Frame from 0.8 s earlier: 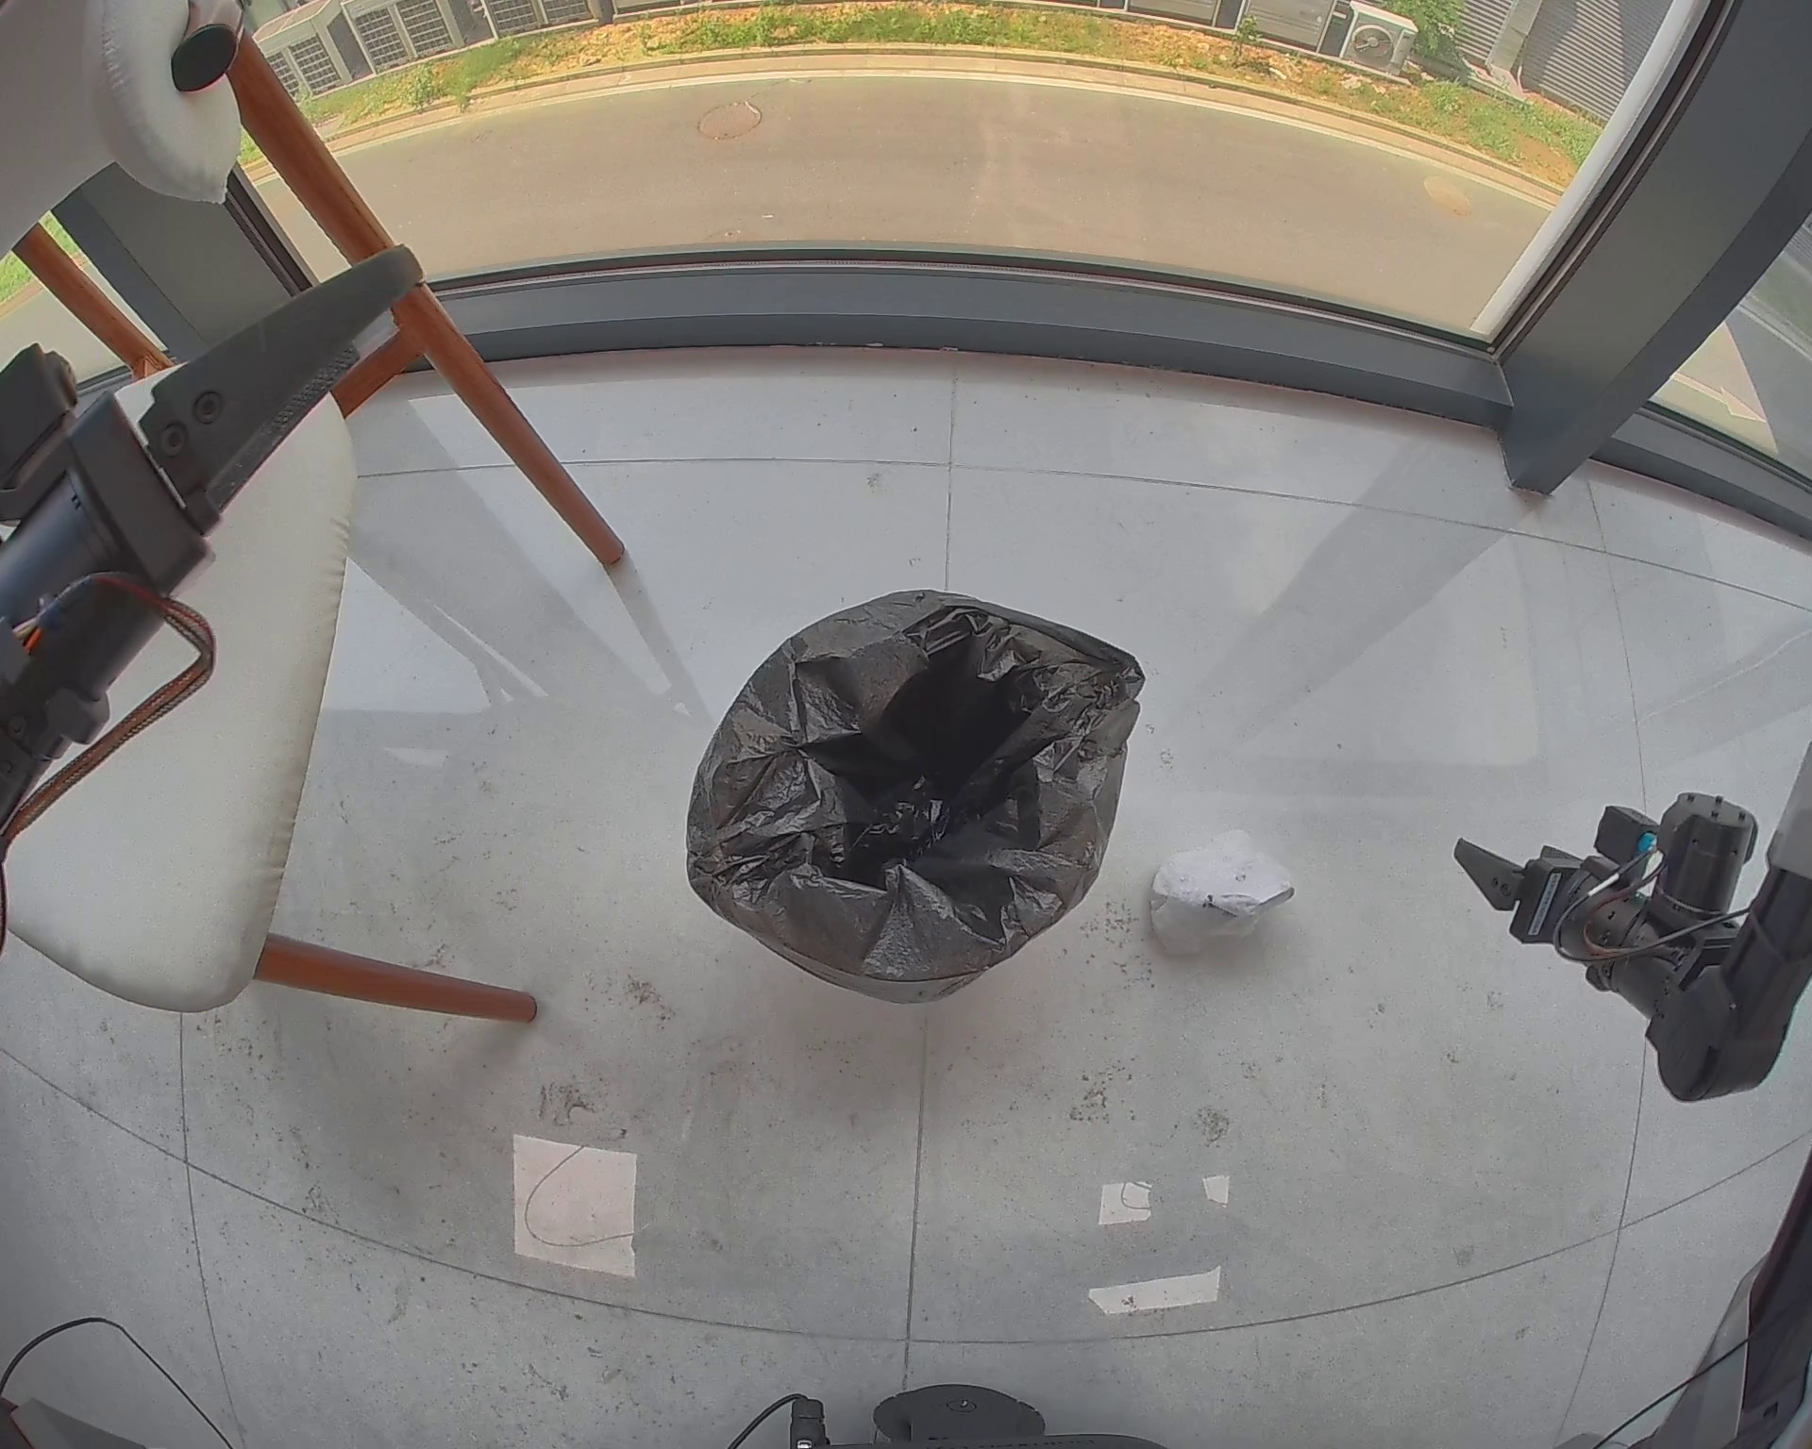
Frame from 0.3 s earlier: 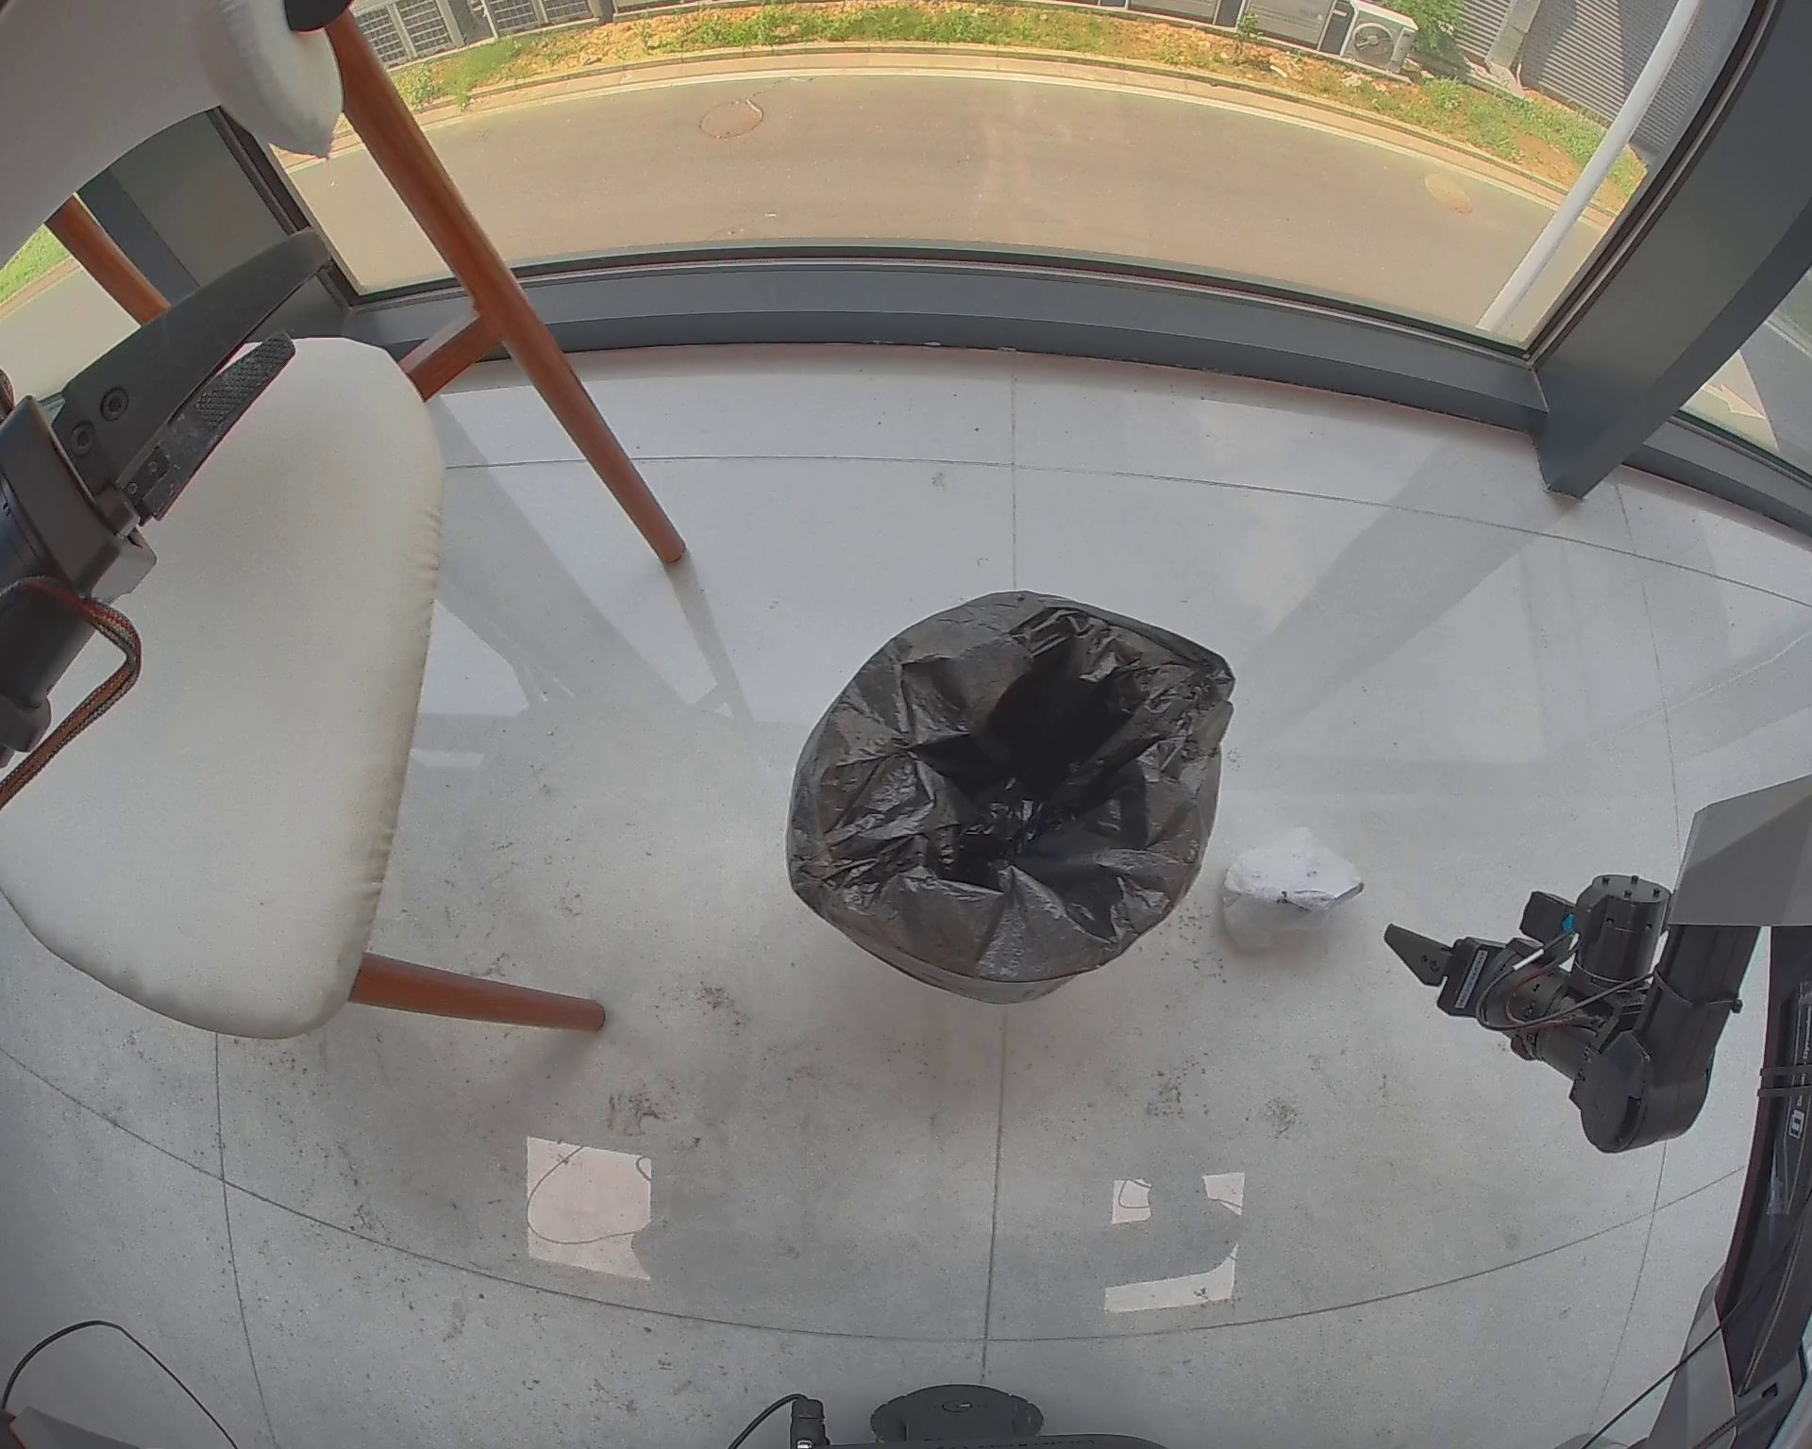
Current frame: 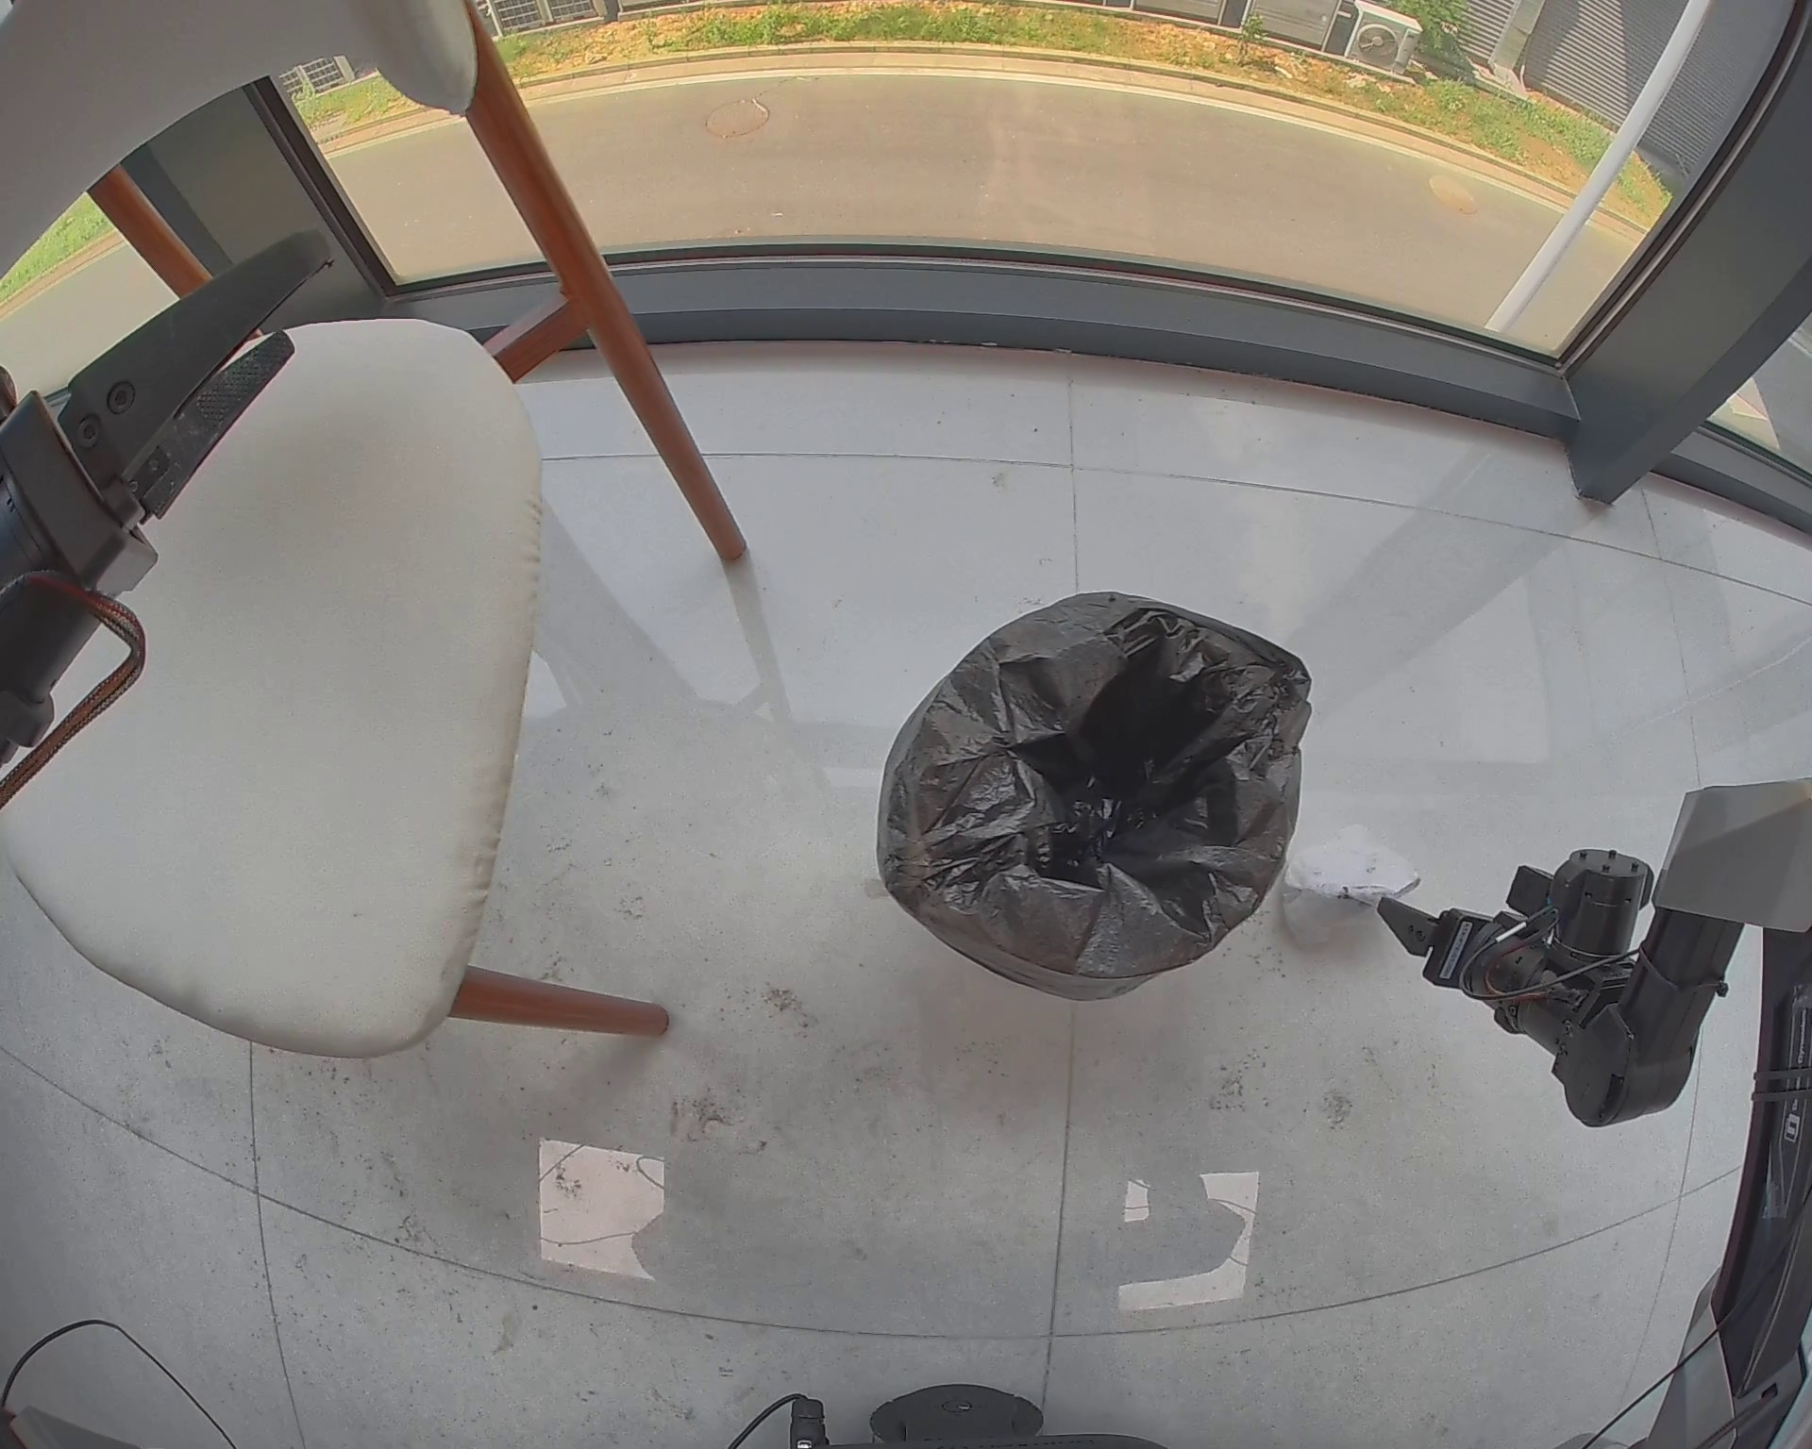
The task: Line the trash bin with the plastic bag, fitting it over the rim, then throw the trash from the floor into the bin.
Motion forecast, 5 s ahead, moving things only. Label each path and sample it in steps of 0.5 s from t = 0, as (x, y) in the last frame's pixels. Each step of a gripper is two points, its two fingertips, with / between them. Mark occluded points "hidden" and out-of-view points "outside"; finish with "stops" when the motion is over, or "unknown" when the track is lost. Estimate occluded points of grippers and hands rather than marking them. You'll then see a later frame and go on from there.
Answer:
crumpled white paper: (1345, 886) (1368, 897) (1368, 894) (1376, 824) (1384, 753) (1342, 702) (1268, 665) (1184, 675) (1088, 755) (991, 835) (1047, 837)
robot's left gripper: (283, 344)/(313, 246) (293, 352)/(325, 257) (296, 359)/(330, 265) (305, 367)/(342, 275) (307, 365)/(343, 273) (303, 358)/(337, 266) (301, 354)/(335, 261) (301, 354)/(335, 261) (301, 357)/(335, 264) stops
robot's right gripper: (1389, 907)/(1469, 928) (1388, 882)/(1454, 933) (1396, 868)/(1455, 929) (1415, 910)/(1419, 914) (1424, 800)/(1428, 804) (1473, 649)/(1477, 654) (1373, 655)/(1376, 661) (1276, 555)/(1279, 561) (1152, 704)/(1157, 708) (1144, 650)/(1207, 723) (1231, 511)/(1273, 609)

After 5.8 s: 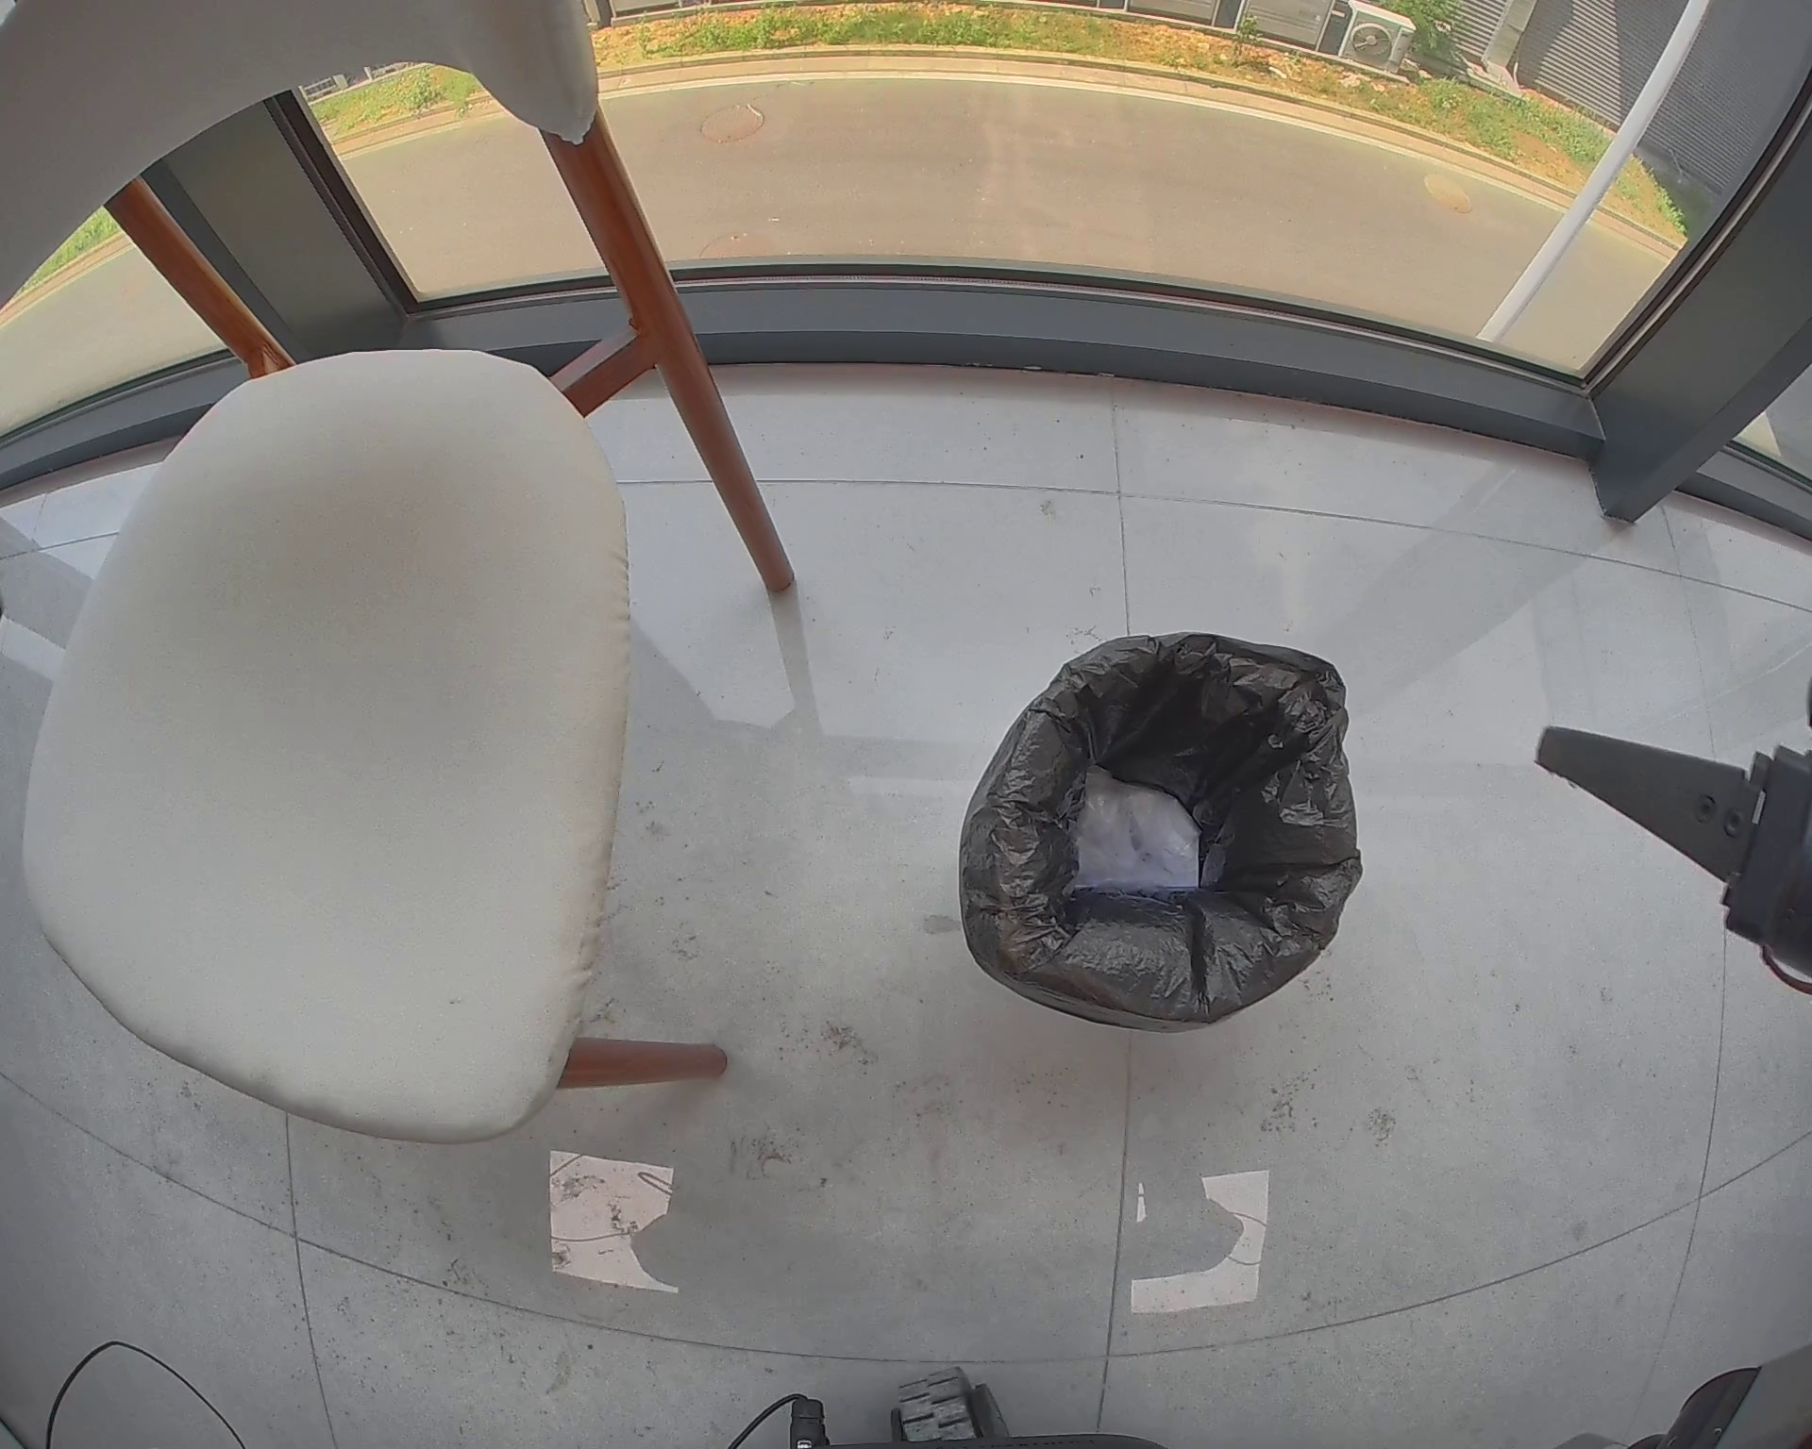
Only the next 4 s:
robot's left gripper: outside (24, 1009)/(99, 1193) (260, 1337)/outside (303, 1353)/outside outside outside (305, 1371)/outside (116, 1210)/(269, 1328) (110, 1225)/(250, 1310)
robot's right gripper: (1547, 749)/(1604, 789) (1752, 992)/(1810, 956) (1710, 1178)/(1799, 1131) (1690, 1208)/(1787, 1157) stops

